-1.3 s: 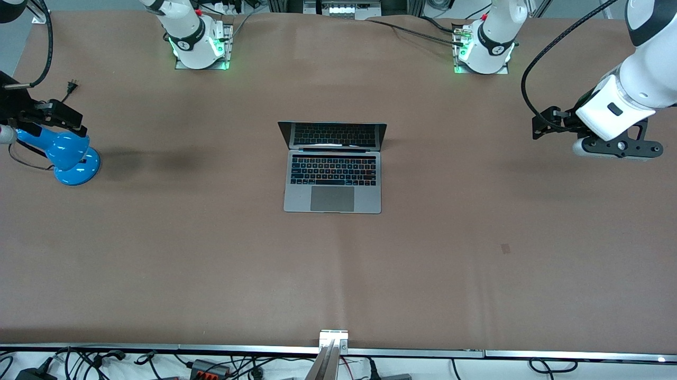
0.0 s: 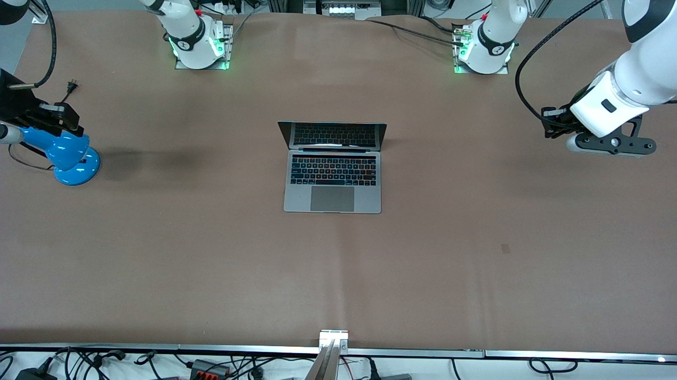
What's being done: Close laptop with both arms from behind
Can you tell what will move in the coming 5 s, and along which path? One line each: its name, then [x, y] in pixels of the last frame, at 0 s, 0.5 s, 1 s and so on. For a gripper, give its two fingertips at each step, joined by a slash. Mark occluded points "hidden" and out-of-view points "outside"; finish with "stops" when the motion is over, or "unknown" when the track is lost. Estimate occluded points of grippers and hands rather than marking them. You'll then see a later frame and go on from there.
silver laptop: [333, 168] [333, 168] [333, 168] [333, 168] [333, 168] [333, 168] [333, 170] [333, 175] [333, 179] stops
robot's left gripper: [545, 134]/[551, 135] [528, 122]/[528, 122] [462, 119]/[462, 120] [404, 102]/[404, 102] [383, 106]/[383, 106] [376, 118]/[377, 118] [369, 128]/[369, 128] [369, 144]/[369, 145] [371, 159]/[371, 159] [366, 175]/[366, 175] [364, 182]/[364, 182]
robot's right gripper: [61, 133]/[81, 133] [72, 133]/[73, 133] [117, 118]/[117, 118] [200, 107]/[201, 107] [259, 100]/[260, 100] [286, 106]/[286, 106] [289, 119]/[289, 119] [288, 126]/[288, 126] [291, 148]/[292, 148] [292, 171]/[293, 171] [292, 187]/[293, 187]

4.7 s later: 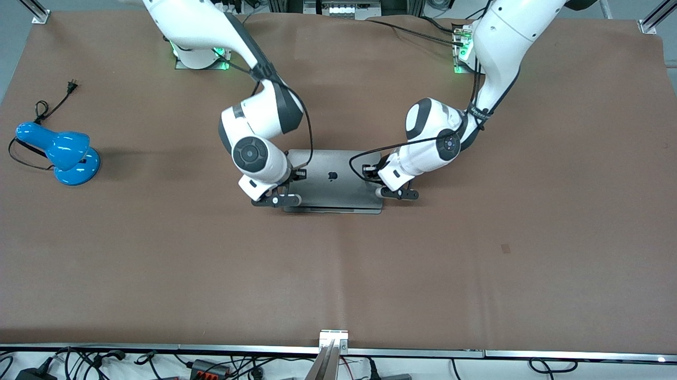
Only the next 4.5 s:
robot's left gripper: [364, 178]/[365, 178] [364, 183]/[364, 183] [363, 184]/[364, 184] [371, 180]/[371, 180] [408, 168]/[408, 168] [471, 154]/[472, 154] [519, 136]/[520, 136] [509, 134]/[529, 134] [505, 141]/[545, 141] [513, 137]/[553, 137]
robot's right gripper: [290, 179]/[290, 179] [293, 188]/[293, 188] [293, 188]/[294, 188] [290, 195]/[290, 195] [240, 199]/[240, 199] [186, 197]/[201, 198] [102, 190]/[142, 196] [33, 185]/[73, 190] [23, 176]/[66, 179] [40, 149]/[81, 151]

